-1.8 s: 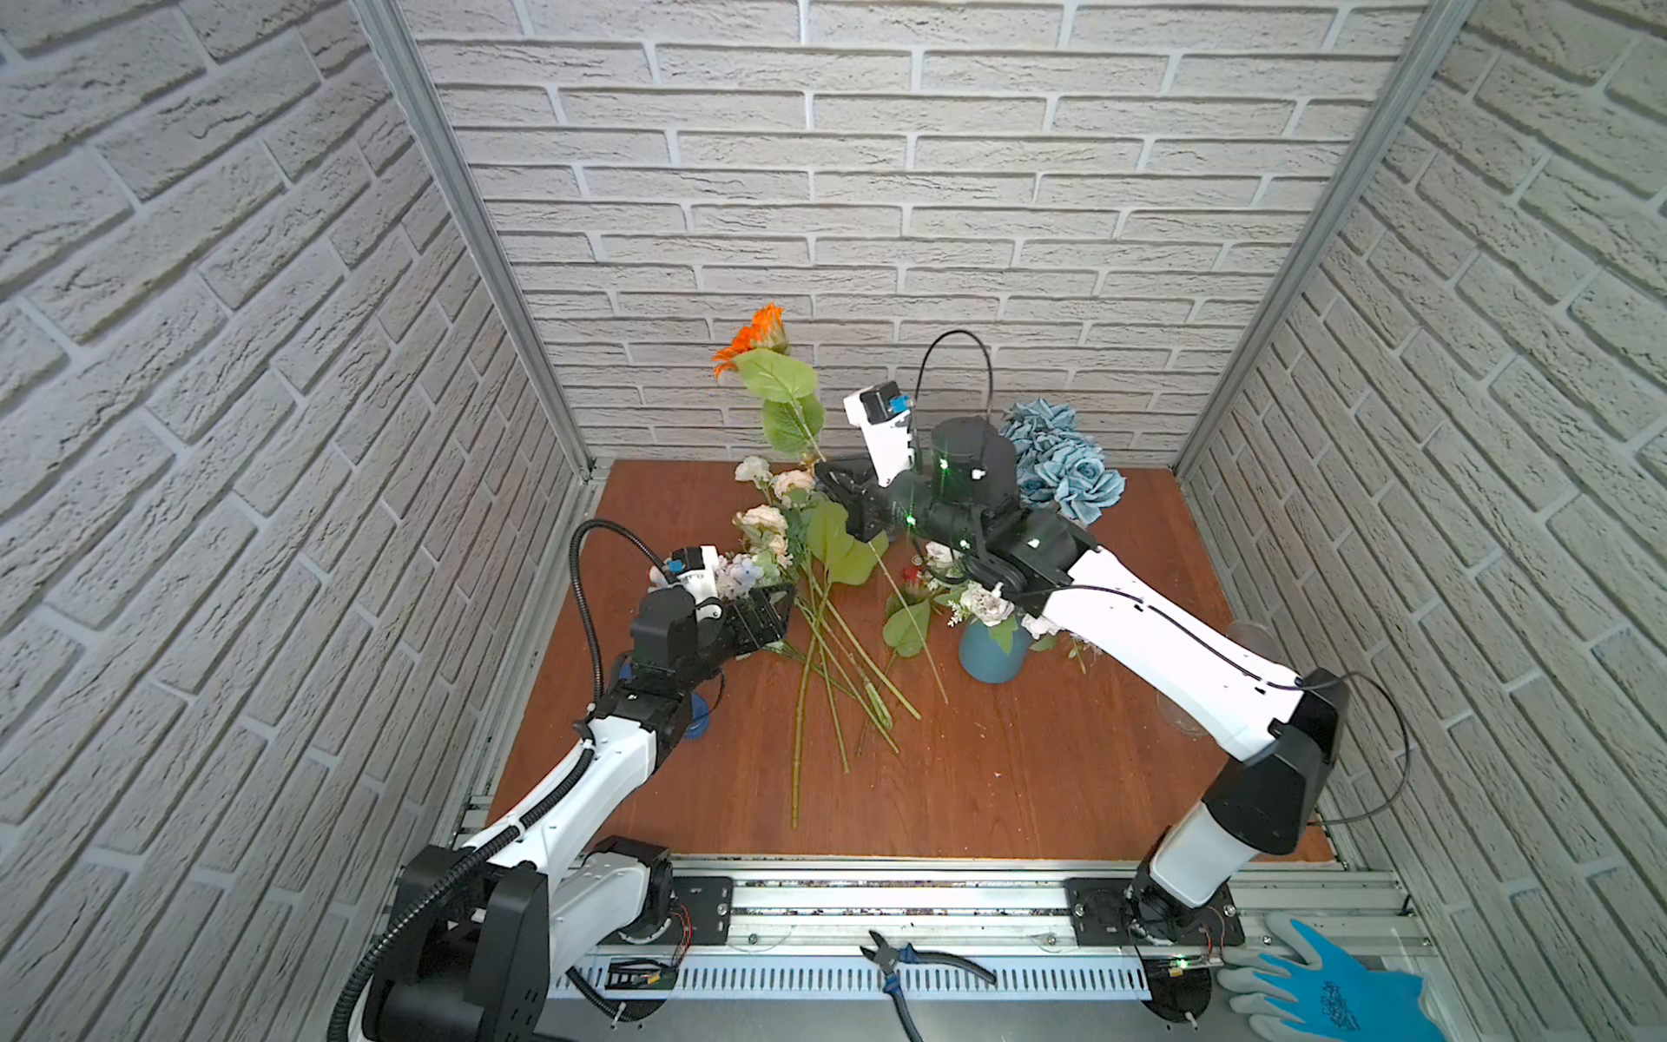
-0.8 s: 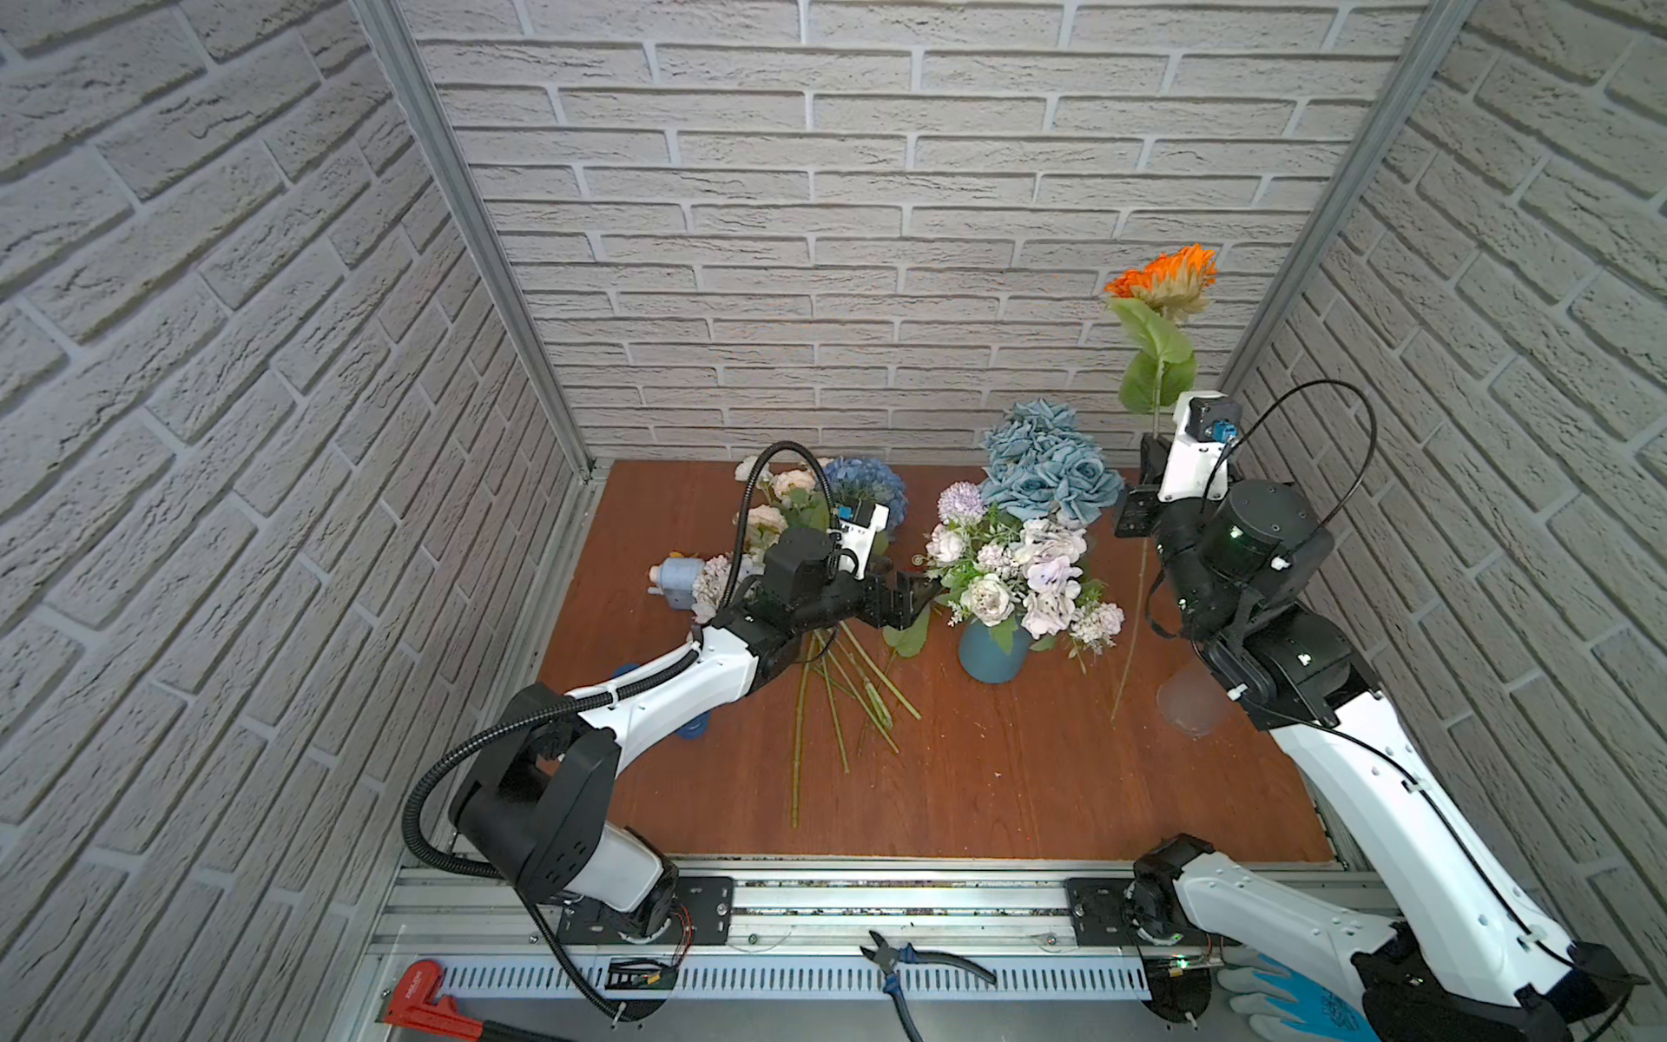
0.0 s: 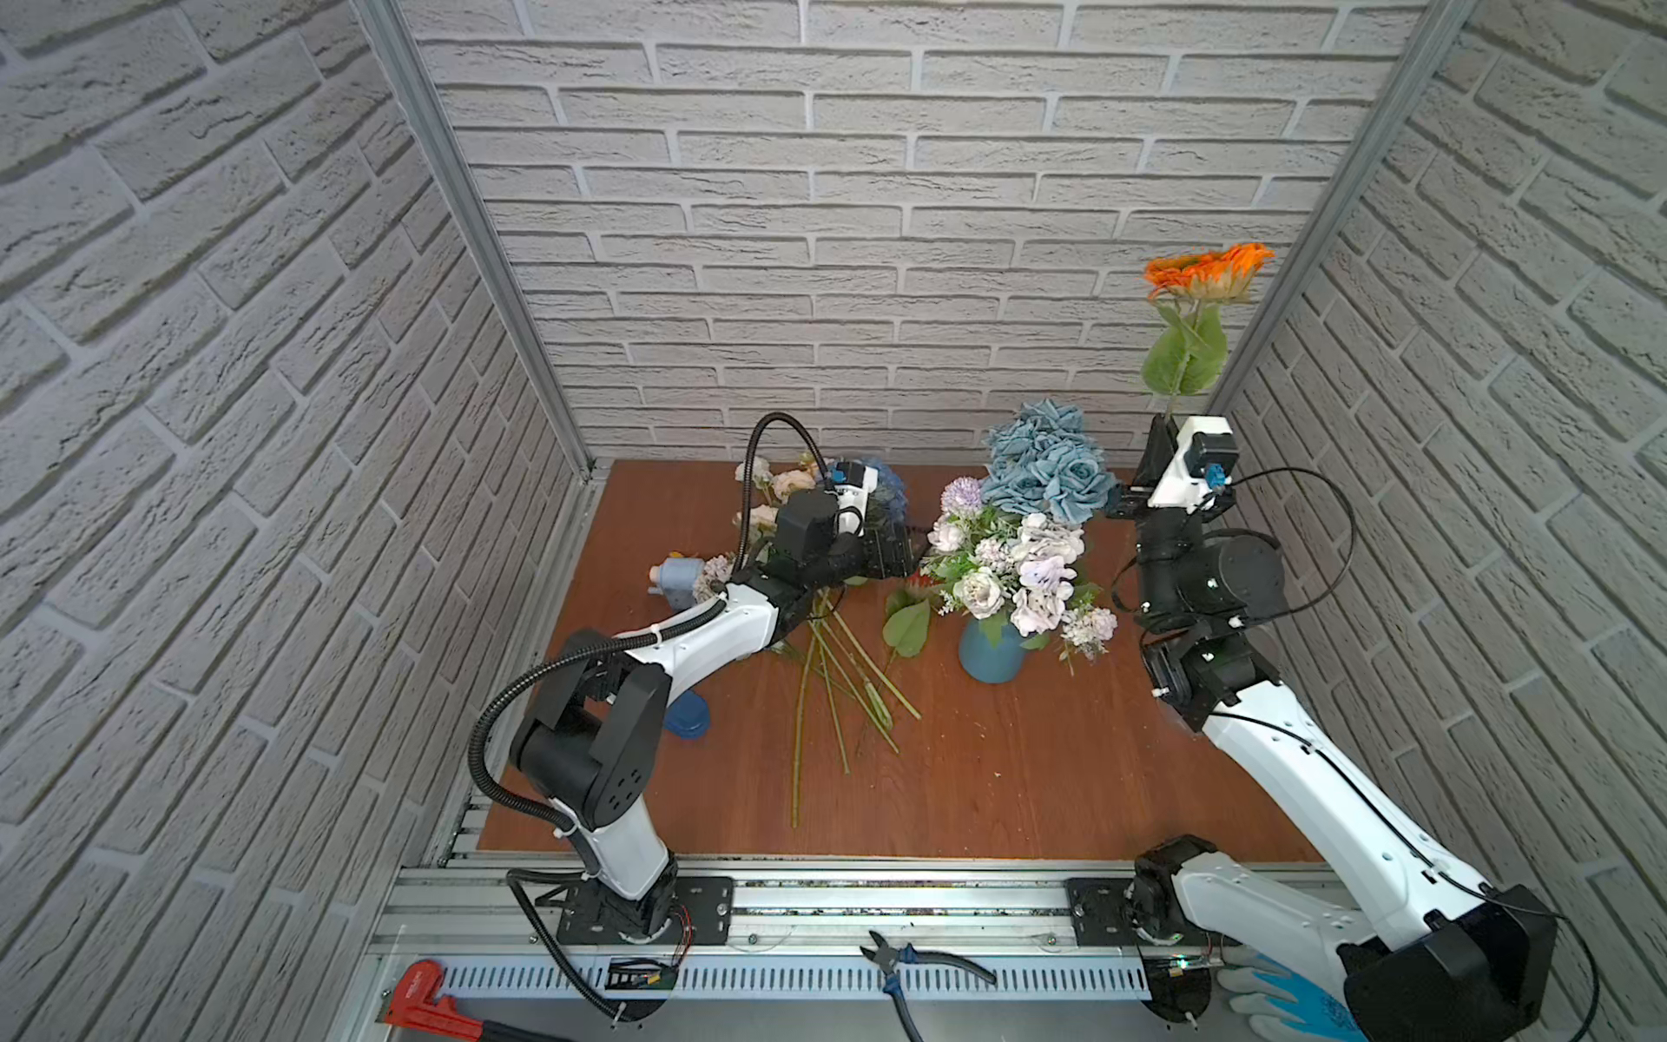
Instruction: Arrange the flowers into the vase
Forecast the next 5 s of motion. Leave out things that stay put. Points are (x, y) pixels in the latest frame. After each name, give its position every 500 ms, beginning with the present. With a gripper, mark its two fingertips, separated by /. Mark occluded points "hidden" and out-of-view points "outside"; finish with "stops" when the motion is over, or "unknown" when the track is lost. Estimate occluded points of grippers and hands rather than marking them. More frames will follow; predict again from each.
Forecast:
orange flower with leafy stem: (1185, 359) (1247, 356) (1249, 367) (1244, 373) (1266, 365) (1201, 396) (1172, 466) (1235, 513) (1237, 495) (1171, 465) (1136, 487)
robot's right gripper: (1156, 414)/(1158, 414) (1198, 406)/(1201, 407) (1195, 400)/(1198, 400) (1170, 429)/(1173, 430) (1200, 405)/(1203, 406) (1151, 436)/(1154, 436) (1117, 487)/(1123, 488) (1096, 514)/(1137, 516) (1155, 477)/(1191, 482) (1116, 480)/(1118, 480) (1066, 513)/(1071, 512)

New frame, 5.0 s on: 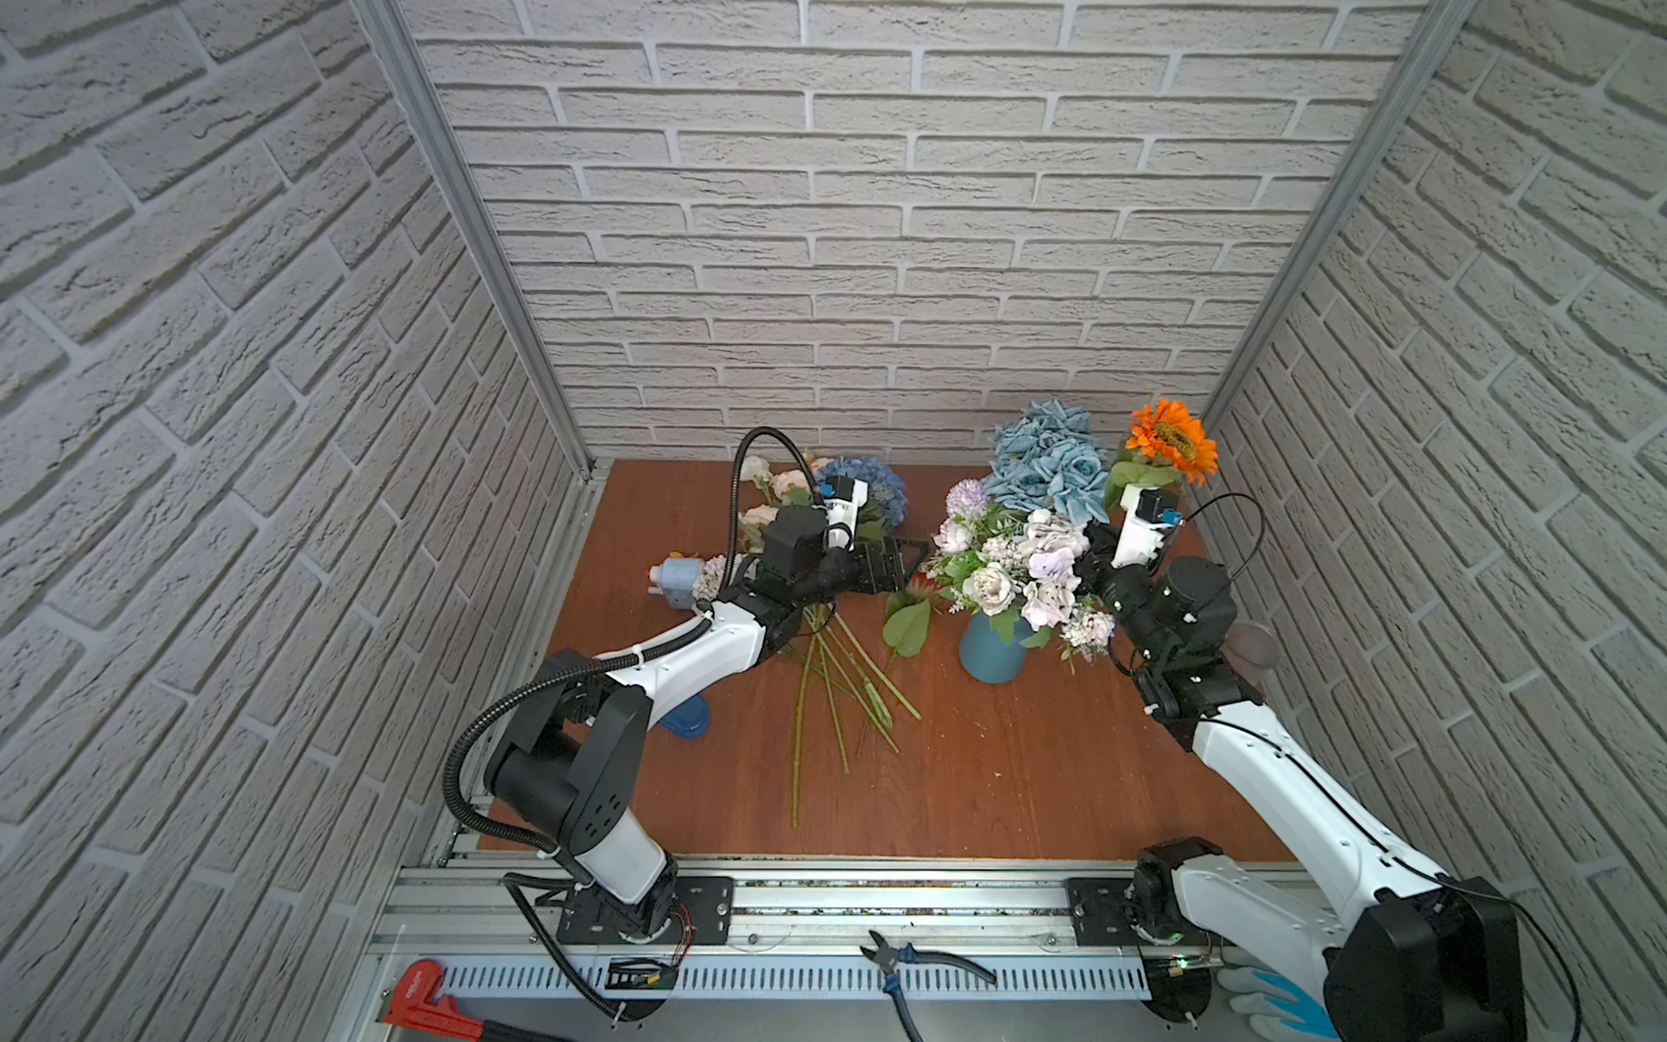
robot's left gripper: (883, 542)/(925, 546) (880, 547)/(921, 552) (873, 545)/(915, 550) (870, 544)/(913, 549) (842, 540)/(887, 544) (781, 576)/(835, 574) (775, 633)/(821, 632) (753, 650)/(810, 643) (669, 636)/(721, 608) (680, 625)/(729, 600) (680, 621)/(729, 597)
robot's right gripper: (1066, 513)/(1071, 512) (1086, 543)/(1120, 542) (1108, 501)/(1143, 507) (1115, 490)/(1119, 491) (1097, 514)/(1117, 518) (1123, 552)/(1158, 555) (1096, 543)/(1135, 538) (940, 562)/(972, 541) (815, 618)/(839, 602) (863, 642)/(896, 634) (887, 639)/(916, 640)

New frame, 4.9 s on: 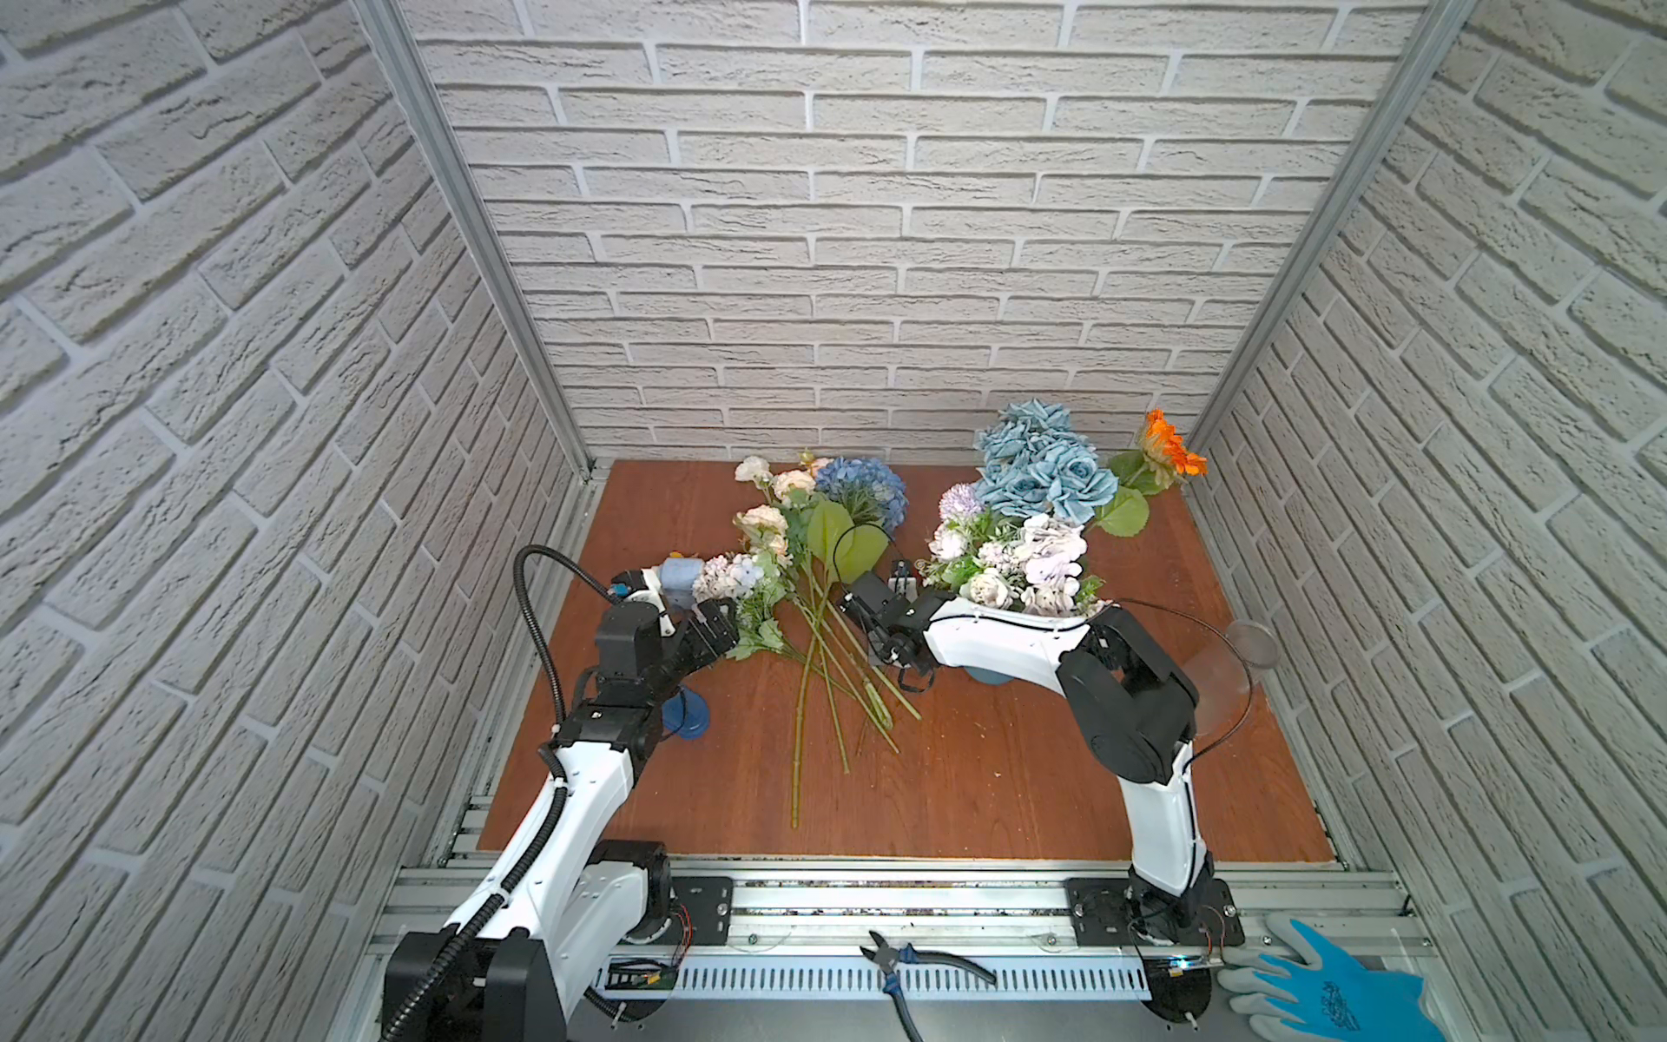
red flower with leafy stem: (909, 620) (909, 620) (891, 591) (837, 535) (900, 465) (1092, 468) (1160, 473) (1156, 465) (1163, 458) (1167, 468) (1151, 481)
robot's left gripper: (680, 622)/(729, 597) (680, 622)/(729, 597) (683, 621)/(732, 597) (705, 616)/(751, 595) (751, 611)/(797, 600) (863, 569)/(906, 583) (901, 525)/(945, 539) (904, 521)/(950, 528) (899, 523)/(946, 530) (893, 541)/(940, 546) (890, 552)/(936, 555)
robot's right gripper: (884, 637)/(916, 637) (889, 639)/(898, 640) (887, 603)/(889, 603) (847, 552)/(850, 551) (897, 471)/(900, 471) (1068, 505)/(1072, 505) (1172, 515)/(1176, 516) (1136, 494)/(1139, 494) (1113, 489)/(1116, 489) (1118, 492)/(1120, 492) (1104, 505)/(1106, 504)

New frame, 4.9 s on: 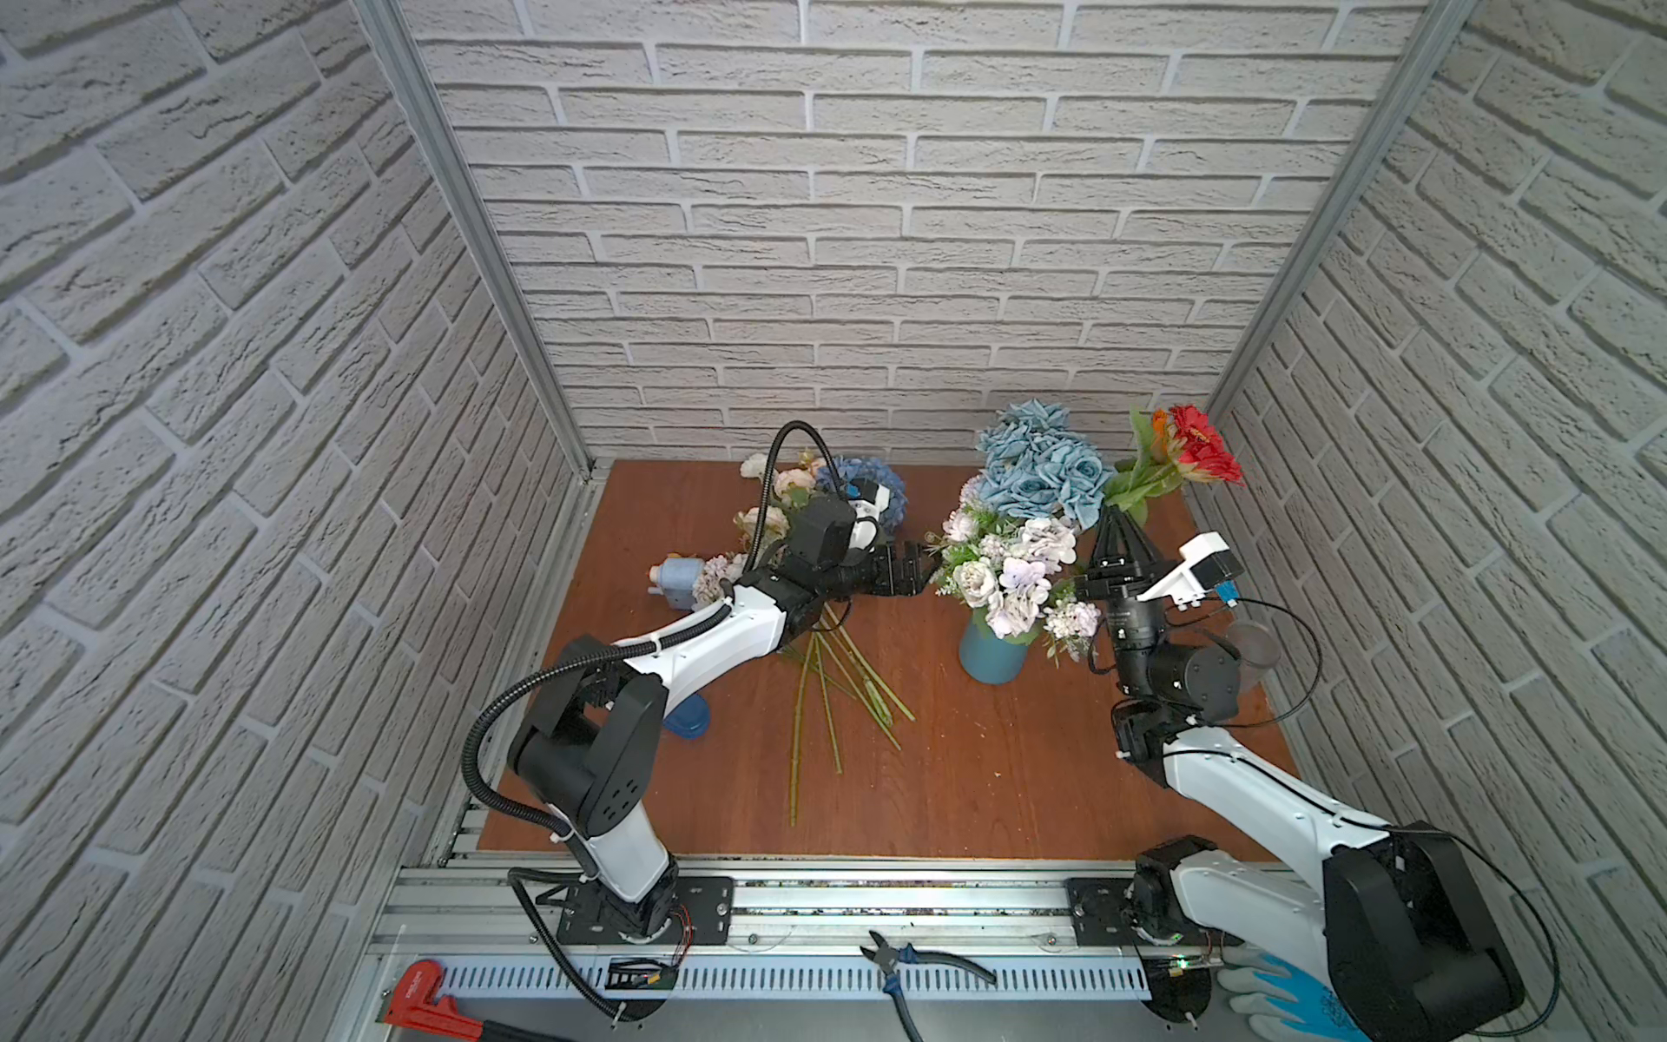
red flower with leafy stem: (1156, 477) (1130, 498) (1130, 513) (1137, 516) (1146, 518) (1136, 518) (1128, 521) (1116, 541) (1110, 560) stops
robot's right gripper: (1103, 501)/(1105, 500) (1082, 533)/(1084, 533) (1064, 553)/(1073, 551) (1091, 561)/(1121, 558) (1127, 526)/(1150, 530) (1112, 511)/(1129, 514) (1110, 510)/(1112, 510) (1073, 546)/(1077, 546) (1075, 573)/(1101, 571) (1073, 617)/(1102, 619) (1091, 603)/(1117, 605)

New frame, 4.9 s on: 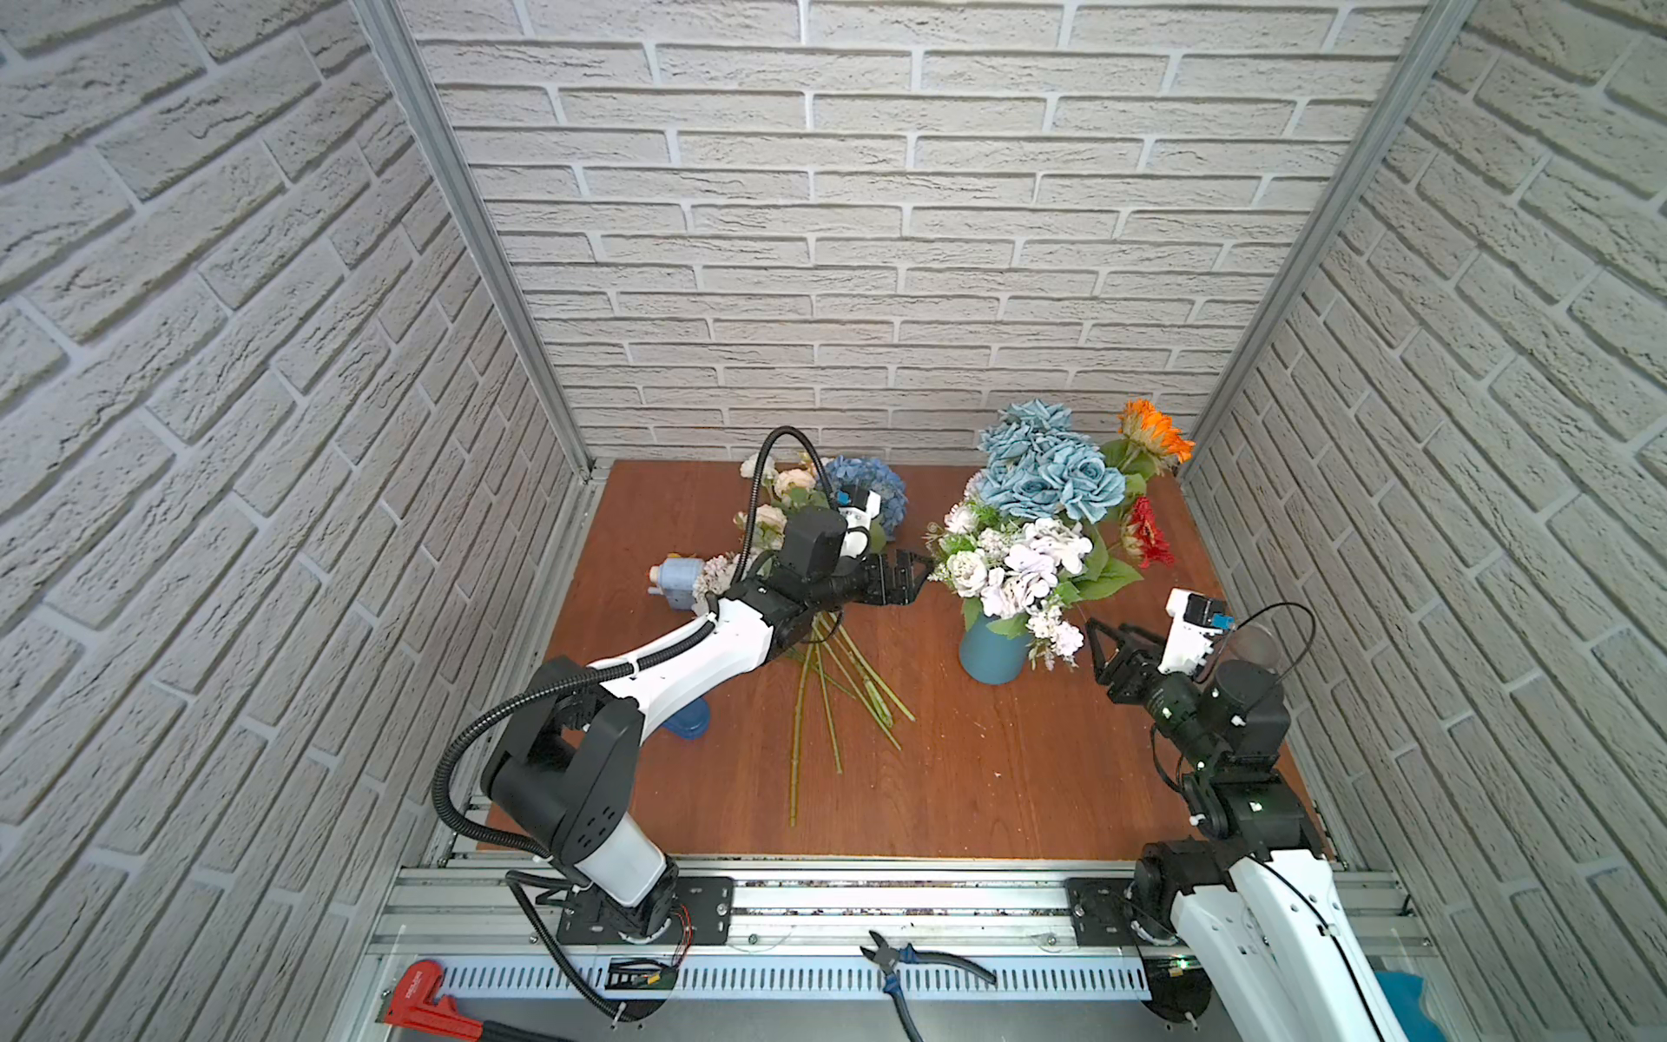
robot's left gripper: (882, 557)/(930, 562) (875, 557)/(924, 562) (877, 555)/(927, 560) (877, 555)/(927, 560) (879, 557)/(929, 561) (883, 553)/(932, 557) (891, 559)/(938, 559) (915, 555)/(957, 550) (929, 557)/(969, 552) (933, 557)/(972, 552) (944, 570)/(980, 567)
robot's right gripper: (1086, 620)/(1114, 624) (1097, 557)/(1122, 556) (1100, 532)/(1106, 533) (1067, 533)/(1068, 533) (1080, 563)/(1103, 561) (1063, 624)/(1110, 631) (992, 675)/(1040, 658) (983, 641)/(1040, 618) (978, 613)/(1036, 594) (993, 607)/(1053, 587) (976, 594)/(1033, 572)

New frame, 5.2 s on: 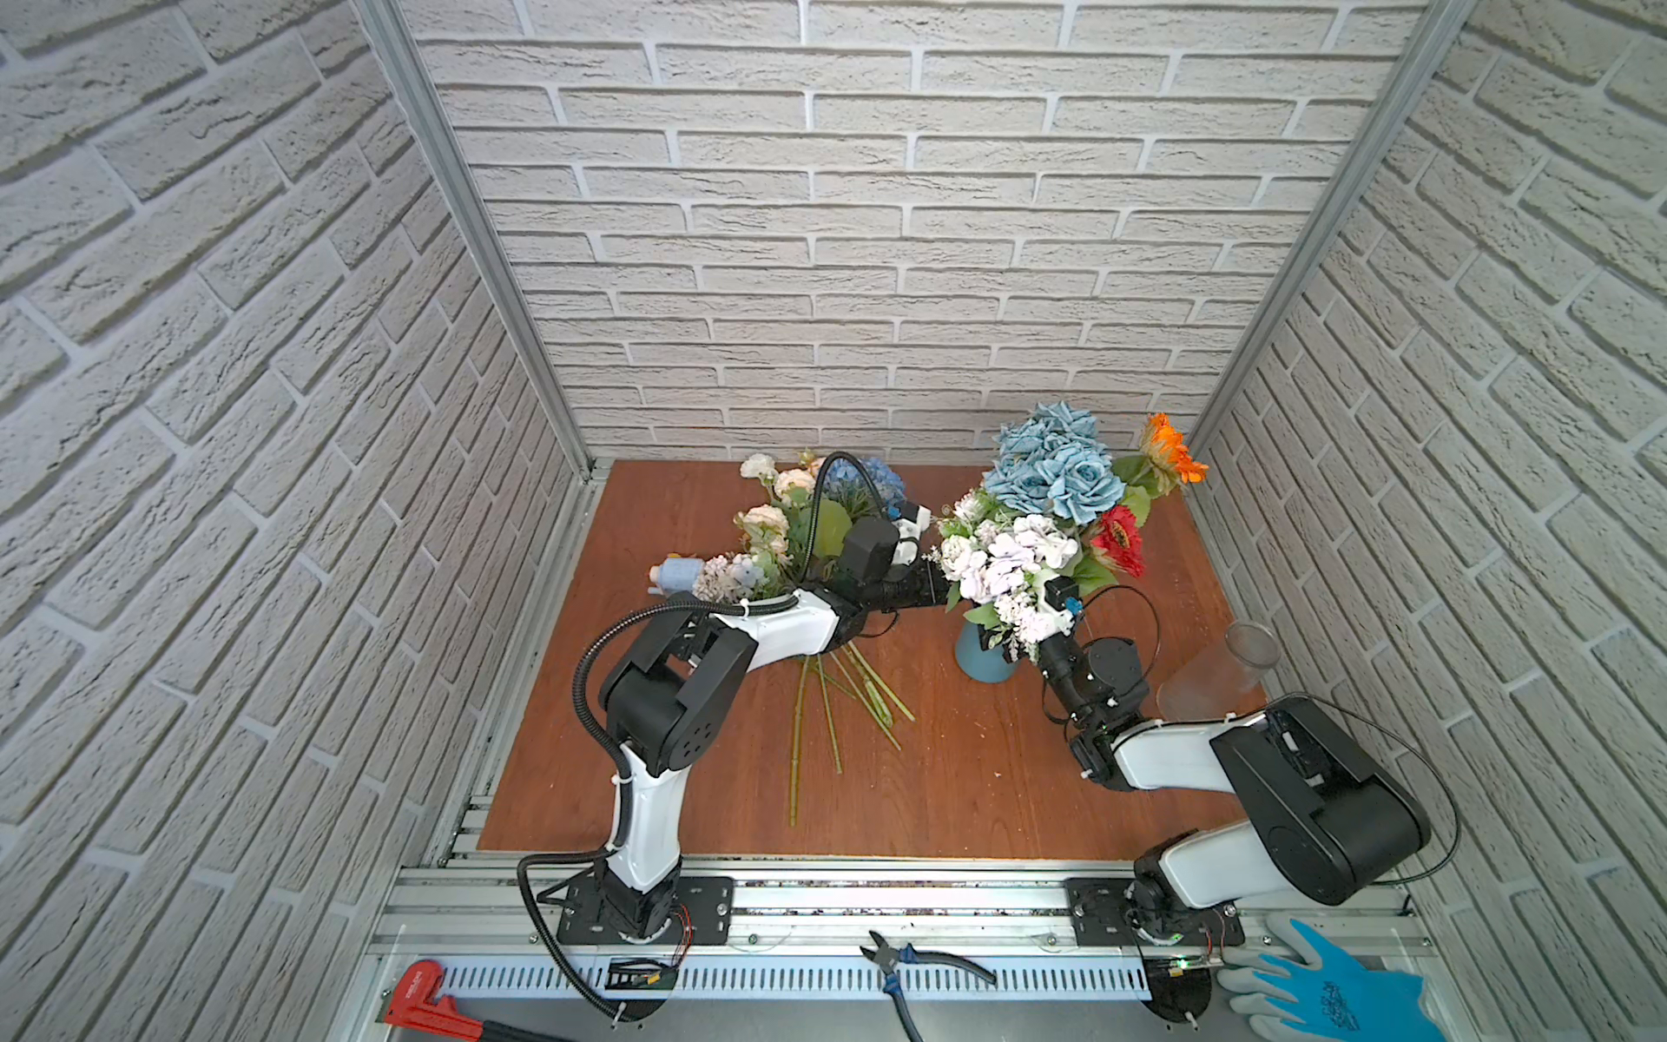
orange flower with leafy stem: (1133, 495) (1130, 490) (1104, 461) (1107, 404) (1096, 371) (1092, 367) (1102, 387) stops
red flower with leafy stem: (1091, 563) (1091, 560) (1076, 534) (1076, 479) (1063, 436) (1058, 430) (1060, 443) stops
blue vase: (990, 643) (990, 643) (990, 636) (990, 586) (983, 532) (980, 521) stops
bunch of dusty blue roses: (1052, 469) (1050, 466) (1029, 448) (1034, 393) (1028, 354) (1026, 349) (1043, 357) stops
bunch of white and pale pink flowers: (1008, 565) (1005, 565) (990, 547) (992, 490) (988, 442) stops
robot's left gripper: (946, 577)/(981, 573) (934, 581)/(971, 577) (884, 553)/(925, 550) (879, 559)/(921, 555) (866, 561)/(909, 557) (852, 565)/(898, 560) (850, 567)/(896, 562) (846, 564)/(893, 559) (841, 554)/(887, 550) (806, 552)/(852, 547) (810, 566)/(854, 562)
robot's right gripper: (971, 588)/(1028, 565) (976, 580)/(1021, 561) (968, 566)/(1013, 547) (970, 511)/(1016, 495) (966, 448)/(1009, 436) (964, 448)/(1006, 437) (969, 451)/(1022, 437) (969, 484)/(1020, 471) (976, 539)/(1028, 529) (1034, 511)/(1101, 520) (1219, 581)/(1307, 617)

